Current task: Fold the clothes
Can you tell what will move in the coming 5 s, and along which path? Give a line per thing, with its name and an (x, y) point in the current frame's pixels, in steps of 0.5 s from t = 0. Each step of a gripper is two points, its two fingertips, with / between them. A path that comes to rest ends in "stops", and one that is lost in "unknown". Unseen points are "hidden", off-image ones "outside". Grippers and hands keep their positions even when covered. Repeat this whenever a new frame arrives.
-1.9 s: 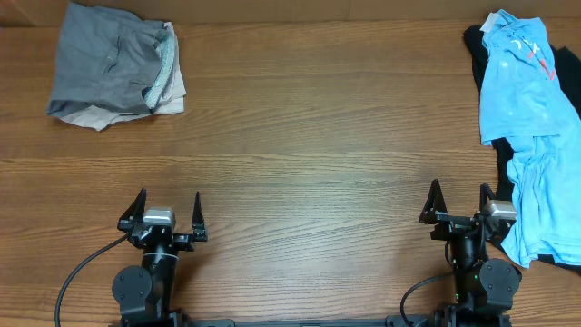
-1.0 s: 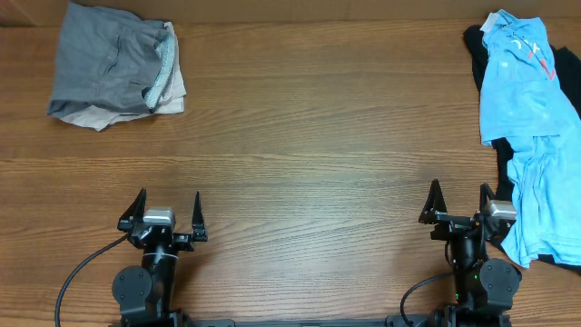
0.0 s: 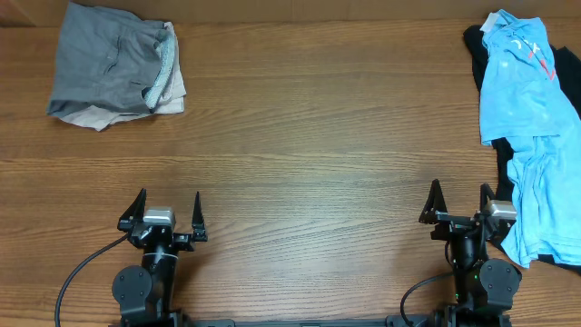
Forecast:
robot's left gripper: (146, 191)/(196, 193) (143, 189)/(195, 191) (140, 180)/(192, 182) (140, 134)/(189, 134) (148, 111)/(194, 109) (157, 105)/(201, 104) (194, 105)/(234, 108) (197, 104)/(237, 107) (195, 104)/(235, 107) (194, 104)/(235, 107) (194, 99)/(235, 103)
robot's right gripper: (435, 181)/(483, 185) (439, 179)/(487, 185) (447, 174)/(497, 179) (445, 131)/(492, 140) (421, 71)/(462, 76) (512, 78)/(540, 103) (531, 107)/(543, 128) (529, 121)/(542, 144) (536, 116)/(548, 140) (540, 124)/(543, 129) (530, 111)/(530, 111)

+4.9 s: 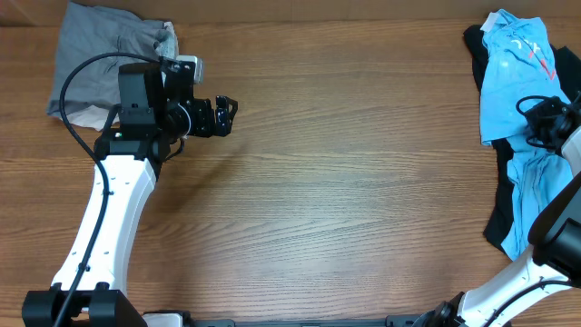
light blue T-shirt: (537, 144) (508, 151) (479, 157) (455, 165) (439, 173) (435, 171) (431, 170) (427, 169) stops
robot's left gripper: (194, 102)/(235, 105) (181, 77)/(226, 81) (124, 84)/(170, 77) (115, 88)/(163, 80) (173, 78)/(218, 82) (300, 79)/(331, 100) (337, 85)/(357, 108) (335, 102)/(350, 121) (340, 114)/(349, 127) (341, 125)/(341, 126) (337, 106)/(340, 109)
robot's right gripper: (540, 118)/(540, 118) (442, 66)/(443, 66) (278, 111)/(278, 111) (246, 142)/(261, 137) (346, 106)/(384, 114) (437, 90)/(475, 110) (440, 90)/(478, 110) (440, 88)/(478, 108) stops

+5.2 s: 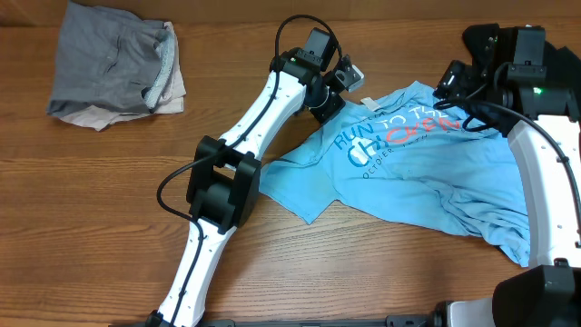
light blue T-shirt: (421, 167) (408, 155) (336, 135) (325, 133) stops
robot's left gripper: (335, 108)/(337, 110) (297, 85)/(297, 85) (179, 80)/(181, 80) (169, 87)/(188, 88) (162, 74)/(195, 75) (180, 84)/(217, 87) (180, 117)/(217, 119) (211, 145)/(244, 149) (216, 160)/(247, 163) (224, 176)/(254, 179) (200, 188)/(232, 183)
robot's right gripper: (440, 84)/(479, 104) (440, 84)/(479, 104) (440, 87)/(478, 107) (430, 96)/(469, 115) (454, 146)/(499, 173) (434, 183)/(474, 213) (394, 194)/(432, 217) (388, 206)/(428, 229) (388, 218)/(427, 244) stops

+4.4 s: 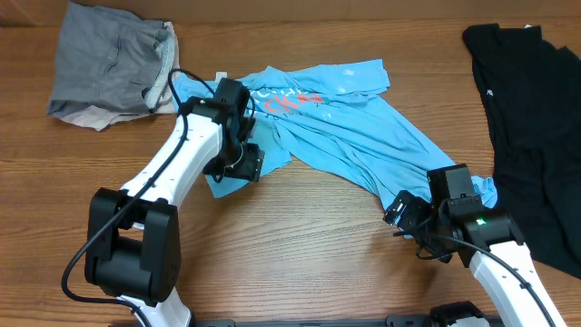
light blue T-shirt: (325, 133) (325, 133) (325, 133) (325, 133) (326, 132) (329, 131) (328, 131) (326, 130) (332, 126) (319, 153) (299, 191)
robot's left gripper: (227, 171)/(256, 175) (203, 184)/(234, 180) (201, 193)/(234, 186) (214, 182)/(229, 177) (222, 179)/(222, 179) (213, 148)/(213, 148) (210, 148)/(210, 148) (176, 115)/(176, 115) (129, 47)/(129, 47) (102, 33)/(102, 33) (23, 30)/(23, 30)
robot's right gripper: (387, 213)/(424, 239) (387, 215)/(425, 240) (387, 214)/(424, 240) (387, 215)/(424, 240) (391, 223)/(425, 246) (391, 223)/(415, 242) (395, 221)/(413, 236) (429, 199)/(429, 199) (513, 154)/(513, 154) (548, 134)/(548, 134) outside

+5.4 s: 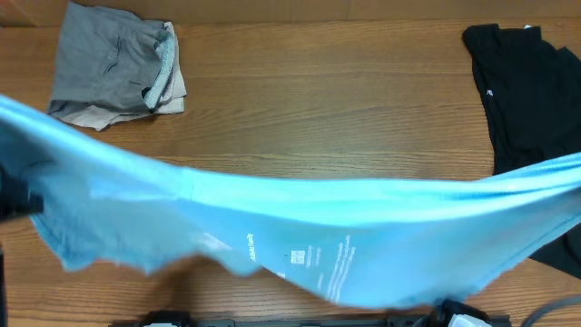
light blue T-shirt: (283, 222) (313, 176) (325, 150) (321, 146) (318, 147) stops
robot's left gripper: outside (89, 10)/(89, 10) (178, 14)/(178, 14) (233, 28)/(233, 28) (211, 36)/(252, 36) (178, 23)/(229, 22) (152, 58)/(212, 52) (189, 119)/(245, 119) (206, 212)/(237, 202) (224, 258)/(243, 249) (212, 253)/(213, 253)
robot's right gripper: outside (570, 71)/(570, 71) (472, 50)/(472, 50) (428, 41)/(428, 41) (418, 32)/(452, 42) (471, 7)/(519, 22) (491, 51)/(547, 72) (490, 138)/(547, 166) (466, 137)/(515, 164) (463, 134)/(511, 161) (463, 134)/(511, 161)

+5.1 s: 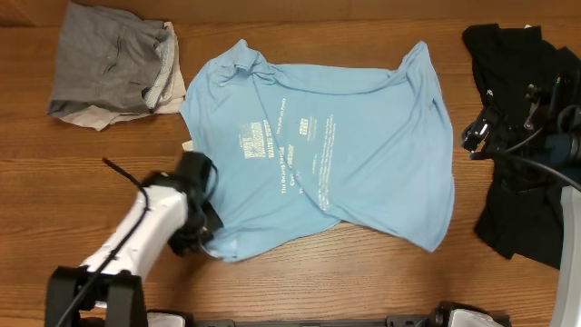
robot's left gripper: (201, 245)/(202, 245) (162, 229)/(199, 213) (180, 199)/(220, 186) (190, 178)/(228, 165) (193, 172)/(231, 160) stops
robot's right gripper: (463, 134)/(511, 161) (463, 137)/(511, 164) (447, 170)/(493, 197) (427, 124)/(455, 137) (411, 118)/(433, 126) (414, 115)/(430, 121) (417, 119)/(431, 124) (430, 114)/(432, 115) (433, 101)/(438, 103) (421, 119)/(430, 123) (422, 122)/(422, 122)

